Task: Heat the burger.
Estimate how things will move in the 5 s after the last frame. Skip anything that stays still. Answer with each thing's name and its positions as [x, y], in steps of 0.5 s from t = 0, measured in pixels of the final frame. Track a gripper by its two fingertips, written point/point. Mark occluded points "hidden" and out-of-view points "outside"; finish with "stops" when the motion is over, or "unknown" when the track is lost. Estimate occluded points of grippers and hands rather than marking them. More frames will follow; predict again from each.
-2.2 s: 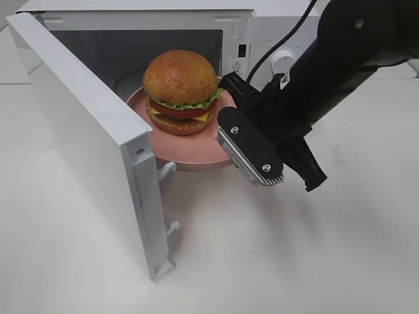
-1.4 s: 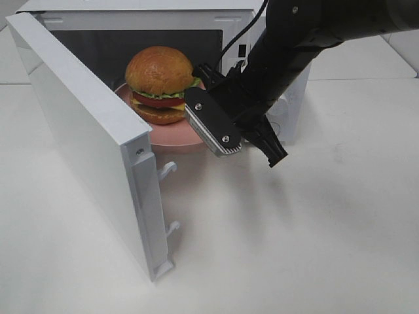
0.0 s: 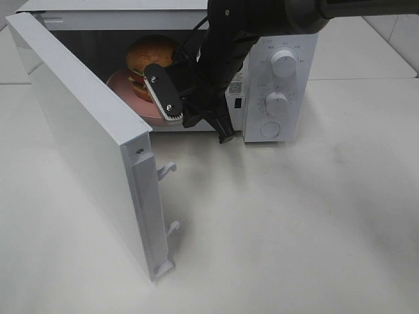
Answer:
burger: [155, 68] [154, 65] [152, 62] stops
pink plate: [159, 94] [157, 90] [156, 86] [156, 84] stops
right gripper: [172, 98]/[177, 111] [169, 95]/[173, 108] [165, 91]/[169, 104] [163, 88]/[166, 102] [161, 82]/[165, 104] [160, 65]/[172, 122] [168, 57]/[184, 127] [184, 55]/[203, 134] [205, 49]/[226, 138] [263, 74]/[266, 151] [342, 121]/[314, 174]

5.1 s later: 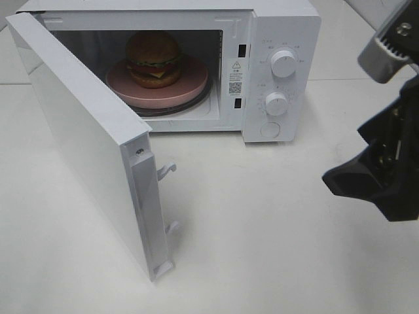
right gripper: [358, 130]/[323, 178] [407, 170]/[367, 215] outside outside outside outside outside outside outside outside outside

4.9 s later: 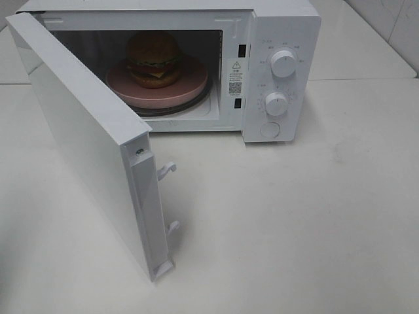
white microwave door: [93, 141] [93, 141] [93, 141] [93, 141] [96, 138] [112, 125] [121, 110] [130, 95] [137, 83] [137, 79] [137, 79]
left gripper: outside outside outside outside [35, 119]/[37, 148] [91, 110]/[94, 135] [137, 95]/[148, 119] [183, 81]/[201, 103] [223, 70]/[248, 91] [240, 73]/[265, 94] [231, 80]/[253, 100]

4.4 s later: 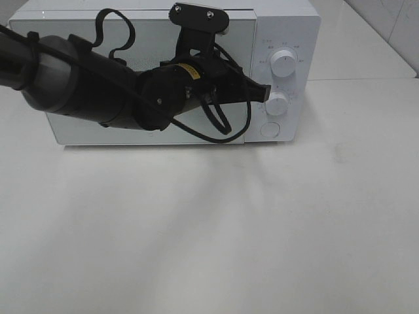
left gripper: [241, 72]/[267, 93] [232, 79]/[255, 99] [224, 87]/[242, 108] [208, 117]/[216, 160] [42, 128]/[105, 140] outside outside outside outside outside outside

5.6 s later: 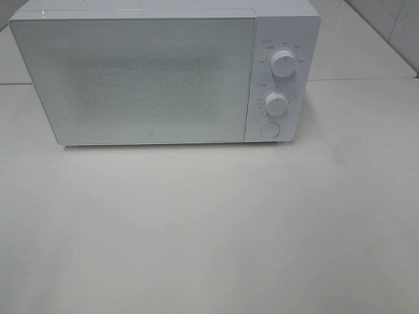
right gripper: outside outside outside outside outside [361, 95]/[405, 97] [314, 117]/[368, 120] [282, 116]/[333, 117] [266, 111]/[313, 111] [263, 107]/[308, 107] [259, 102]/[303, 103]

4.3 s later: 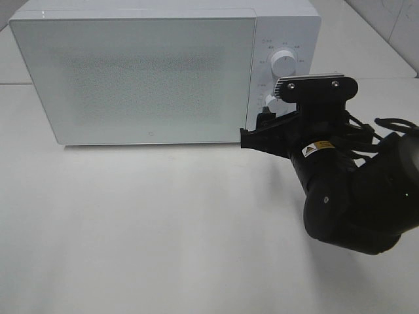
right gripper: [264, 109]/[310, 109] [261, 104]/[305, 105] [257, 99]/[300, 100] [256, 99]/[298, 100] [254, 98]/[296, 99] [253, 97]/[295, 99] [254, 96]/[296, 97] [253, 95]/[295, 96] [252, 97]/[295, 98] [254, 99]/[293, 101] [264, 100]/[287, 101]

